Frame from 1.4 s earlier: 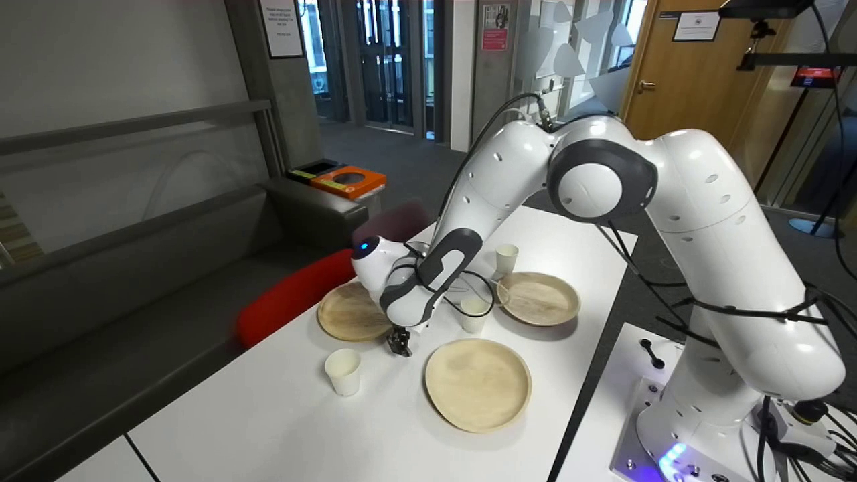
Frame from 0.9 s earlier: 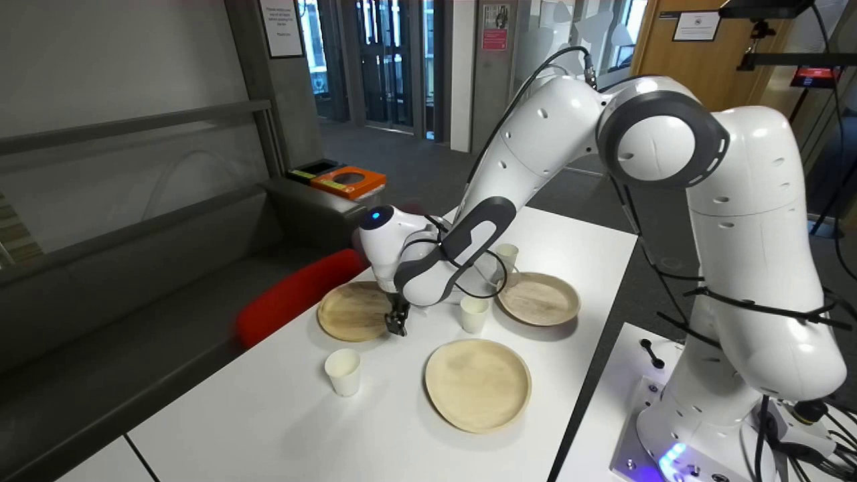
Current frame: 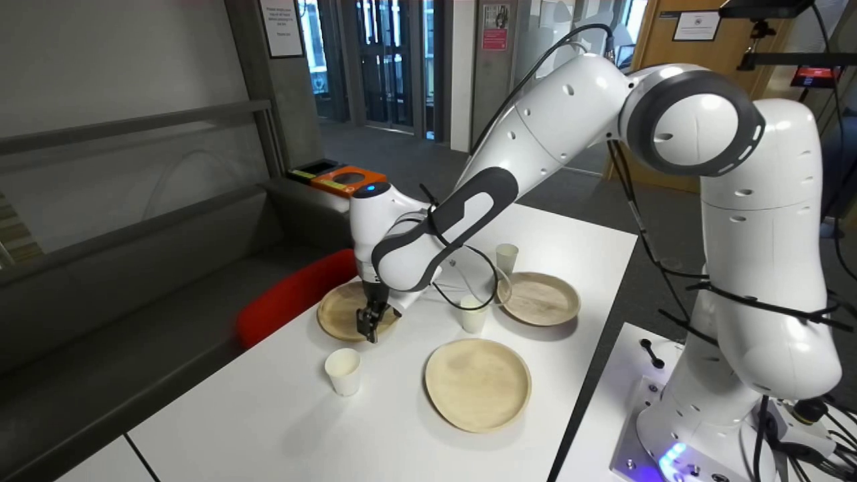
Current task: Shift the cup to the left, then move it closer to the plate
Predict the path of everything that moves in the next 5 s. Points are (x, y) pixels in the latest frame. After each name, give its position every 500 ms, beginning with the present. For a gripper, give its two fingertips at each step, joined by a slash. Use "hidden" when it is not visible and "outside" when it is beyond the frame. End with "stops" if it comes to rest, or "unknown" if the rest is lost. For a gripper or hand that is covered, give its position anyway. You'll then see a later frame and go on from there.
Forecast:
white paper cup: (343, 372) (343, 372) (343, 372) (339, 366) (335, 358) (330, 352) stops
gripper: (397, 315)/(374, 339) (387, 321)/(363, 344) (371, 339)/(348, 364) (359, 347)/(348, 359) (347, 341)/(346, 342) (343, 336)/(342, 337) (340, 331)/(337, 334) (347, 323)/(329, 336) (359, 306)/(331, 326) (421, 288)/(401, 313) (455, 291)/(439, 318)

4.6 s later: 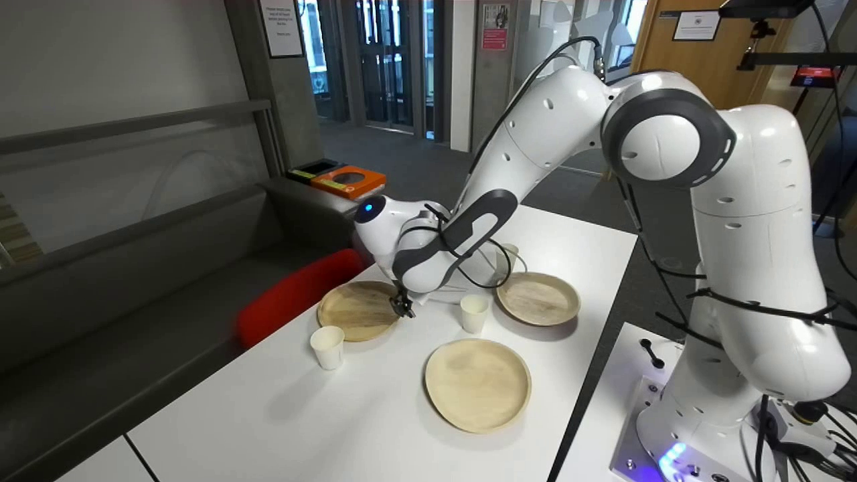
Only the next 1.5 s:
gripper: (432, 288)/(413, 314) (458, 290)/(442, 316) (471, 281)/(458, 306) (493, 308)/(484, 329)

